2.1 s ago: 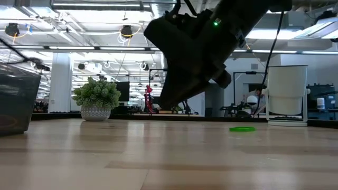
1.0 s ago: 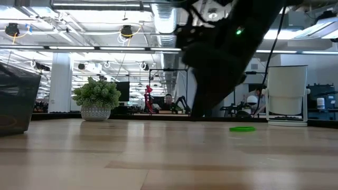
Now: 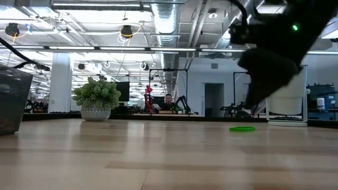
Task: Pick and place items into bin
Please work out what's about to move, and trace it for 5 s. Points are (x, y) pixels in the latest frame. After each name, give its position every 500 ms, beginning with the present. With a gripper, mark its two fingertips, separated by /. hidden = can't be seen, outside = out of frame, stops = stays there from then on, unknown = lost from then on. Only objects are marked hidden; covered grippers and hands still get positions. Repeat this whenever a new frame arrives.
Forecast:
green rubber band: (242, 129) (242, 129) (242, 129) (243, 129) (219, 118) (180, 100) (154, 45) (142, 29) (84, 44) (81, 31) (62, 29)
robot's left gripper: outside outside outside outside outside outside (46, 7)/outside outside (79, 1)/outside (78, 3)/outside (81, 3)/(79, 0)
robot's right gripper: (245, 107)/(248, 105) (249, 123)/(252, 120) (249, 124)/(251, 120) (234, 133)/(237, 131) (230, 136)/(232, 135) (174, 88)/(174, 88) (134, 22)/(134, 22) outside (69, 3)/(69, 3) outside outside

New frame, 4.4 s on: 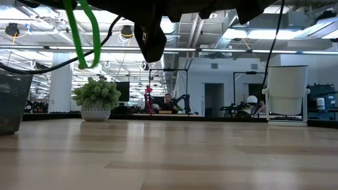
green rubber band: (84, 32) (65, 29) (46, 27) (41, 22) hidden hidden hidden hidden hidden hidden hidden
robot's left gripper: (77, 2)/outside (82, 4)/outside (76, 9)/(75, 9) (27, 5)/(27, 5) outside outside outside outside outside outside outside
robot's right gripper: outside outside outside/(73, 6) (99, 66)/(104, 75) (99, 66)/(104, 75) (99, 66)/(104, 75) (99, 66)/(104, 75) (99, 66)/(104, 75) (99, 67)/(104, 76) outside/(163, 2) outside

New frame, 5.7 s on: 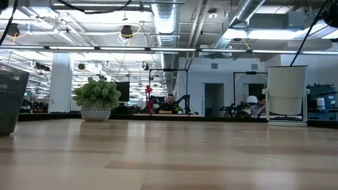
robot's left gripper: outside outside outside outside outside outside outside (68, 2)/outside (71, 32)/(64, 28) stops
robot's right gripper: outside outside/(318, 6) (291, 6)/(289, 10) outside outside (280, 1)/(275, 7) (271, 19)/(267, 24) (259, 45)/(258, 49) (259, 49)/(258, 53) stops

